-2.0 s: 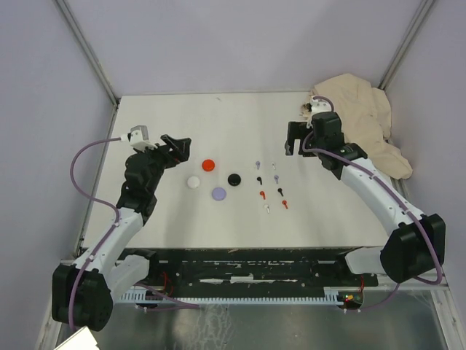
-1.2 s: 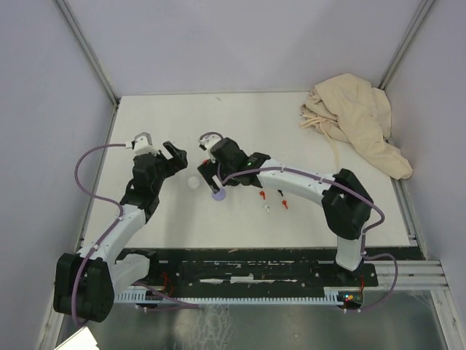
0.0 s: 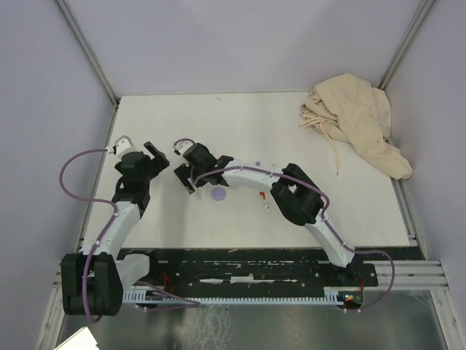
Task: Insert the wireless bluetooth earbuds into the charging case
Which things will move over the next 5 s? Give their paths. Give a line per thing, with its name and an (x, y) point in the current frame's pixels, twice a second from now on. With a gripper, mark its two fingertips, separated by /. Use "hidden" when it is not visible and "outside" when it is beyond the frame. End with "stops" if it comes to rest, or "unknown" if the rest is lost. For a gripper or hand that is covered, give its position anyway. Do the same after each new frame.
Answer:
white round charging case: (194, 182) (194, 182) hidden hidden hidden hidden (221, 172) stops
robot's left gripper: (143, 168)/(161, 155) (143, 168)/(161, 155) (142, 168)/(161, 155) (151, 164)/(170, 153) (182, 161)/(192, 153) (207, 163)/(213, 159) (214, 164)/(217, 161) (216, 168)/(220, 165) stops
robot's right gripper: (188, 186)/(203, 174) (189, 187)/(203, 177) (190, 186)/(199, 179) (200, 185)/(208, 176) (218, 163)/(226, 154) (217, 175)/(223, 165) (219, 179)/(224, 169) stops

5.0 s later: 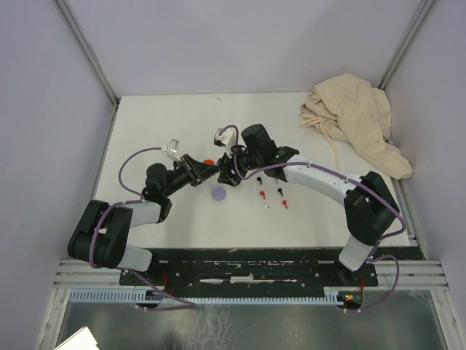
robot's left gripper: (218, 169)/(220, 168) (217, 168)/(218, 166) (215, 164)/(217, 163) (215, 164)/(217, 162) (214, 165)/(216, 164) (214, 162)/(215, 160) (214, 160)/(215, 158) (214, 158)/(215, 156) (216, 159)/(217, 157) stops
robot's right gripper: (218, 181)/(225, 168) (224, 166)/(240, 149) (227, 164)/(247, 153) (227, 165)/(247, 155) (226, 166)/(246, 155) (222, 171)/(242, 161) (223, 171)/(243, 161) (227, 172)/(247, 162) (225, 169)/(245, 160) (227, 170)/(248, 161) (252, 184)/(271, 176)

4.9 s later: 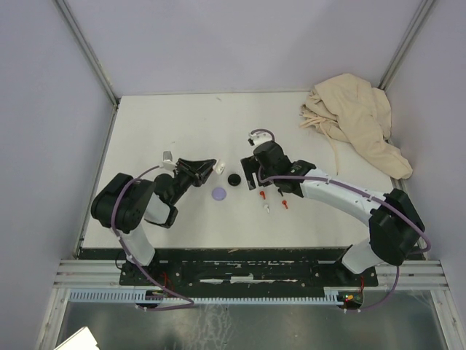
white earbud: (267, 208) (267, 208) (267, 208) (267, 208) hidden hidden (227, 173) (224, 172) (224, 172) (224, 172) hidden
robot's right gripper: (248, 180)/(269, 172) (262, 199)/(276, 193) (262, 206)/(273, 201) (264, 206)/(269, 204) (260, 199)/(262, 198) (239, 169)/(242, 167) (225, 173)/(227, 170) (221, 171)/(223, 168) (221, 169)/(223, 167) (222, 171)/(224, 168) (218, 173)/(227, 160)

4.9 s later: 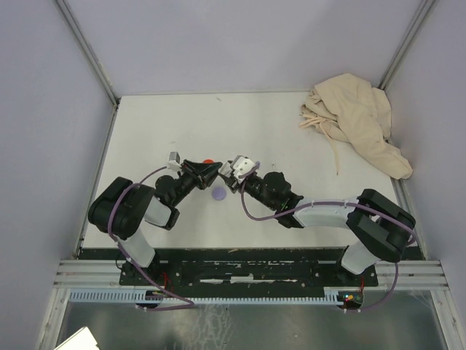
white round charging case: (224, 171) (225, 169) (225, 168) (224, 168) (227, 173) (228, 174) (228, 174) (229, 174) (229, 174) stops
white earbud: hidden hidden (225, 169) (224, 170) (227, 175) (228, 175) (228, 174) (229, 174) (229, 175) stops
white earbud: (274, 166) (274, 166) (274, 166) (274, 166) (274, 166) (274, 166) (274, 166) (273, 164) (269, 153) (251, 160) (236, 167)
robot's right gripper: (218, 174)/(227, 162) (246, 134)/(264, 127) (270, 147)/(290, 142) (268, 158)/(285, 154) (266, 160)/(280, 156) (268, 163)/(280, 160) (269, 164)/(277, 162) (273, 164)/(274, 163) (267, 147)/(268, 147) (240, 160)/(240, 159) (237, 162)/(237, 162)

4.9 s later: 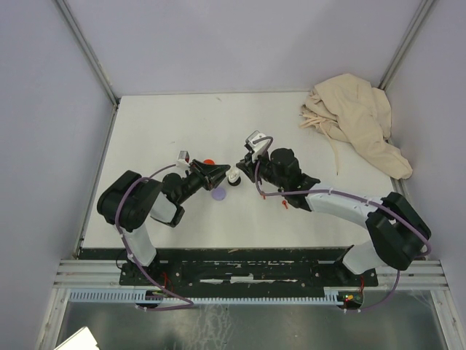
white round charging case: (233, 174) (233, 174) (232, 174) (232, 174) (232, 174) (232, 174) (232, 171) (235, 160) (236, 156) hidden hidden
white earbud: (233, 175) (233, 175) (232, 175) (232, 175) (232, 175) (232, 174) (232, 172) (235, 161) (236, 157) hidden hidden
white earbud: (237, 167) (232, 167) (232, 170) (232, 171) (232, 172) (232, 171) (233, 169) (236, 158) (237, 155) hidden hidden
robot's left gripper: (230, 169)/(230, 166) (230, 169)/(230, 166) (230, 168)/(230, 166) (230, 168)/(230, 165) (230, 168)/(230, 165) (230, 168)/(230, 165) (230, 166)/(230, 163) (229, 150)/(228, 147) (231, 156)/(231, 152) stops
robot's right gripper: (238, 163)/(238, 163) (233, 163)/(234, 162) (234, 165)/(234, 165) (233, 168)/(234, 167) (233, 168)/(234, 168) (233, 171)/(236, 168) (232, 167)/(245, 157) (247, 171)/(266, 160) (235, 178)/(254, 165) (230, 172)/(249, 161) (234, 168)/(254, 158)

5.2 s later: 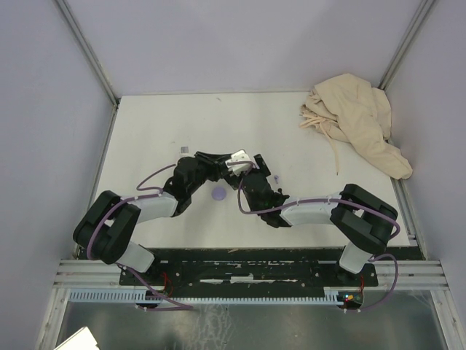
white round charging case: hidden hidden (225, 165) (204, 173) (196, 183) (195, 187) (197, 189) stops
robot's left gripper: (233, 159)/(233, 155) (232, 161)/(232, 157) (219, 165)/(219, 161) (197, 174)/(198, 170) (186, 180)/(188, 176) (187, 184)/(189, 181) (189, 185)/(191, 182) (189, 186)/(191, 183) (185, 191)/(192, 183) (175, 190)/(182, 180) (174, 186)/(181, 176)
robot's right gripper: (234, 167)/(255, 157) (239, 167)/(259, 156) (264, 157)/(288, 150) (242, 160)/(263, 151) (211, 160)/(228, 149) (203, 165)/(219, 155) (201, 168)/(216, 158) (202, 171)/(217, 161) (203, 171)/(217, 161) stops

